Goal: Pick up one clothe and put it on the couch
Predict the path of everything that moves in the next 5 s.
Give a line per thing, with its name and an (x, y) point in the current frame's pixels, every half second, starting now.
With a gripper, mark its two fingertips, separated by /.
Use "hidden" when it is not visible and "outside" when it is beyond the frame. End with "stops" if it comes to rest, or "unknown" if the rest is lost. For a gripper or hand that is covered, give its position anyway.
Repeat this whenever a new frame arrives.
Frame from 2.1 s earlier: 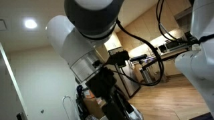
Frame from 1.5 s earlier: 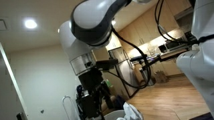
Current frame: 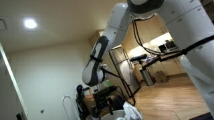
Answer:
gripper: (112, 115)/outside (113, 118)/outside (121, 119)/outside (123, 116)/outside (125, 119)/outside outside outside outside outside outside outside

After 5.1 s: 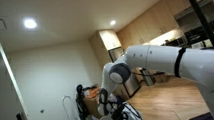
white cloth: (130, 114) (131, 117) (130, 117) (125, 115) (118, 115) (111, 113) (99, 109) (82, 111) (61, 117) (63, 118) hidden
gripper: outside outside outside outside (113, 113)/(112, 114) (103, 105)/(103, 105) (96, 97)/(95, 98) (79, 99)/(78, 100) (64, 106)/(63, 106) outside outside

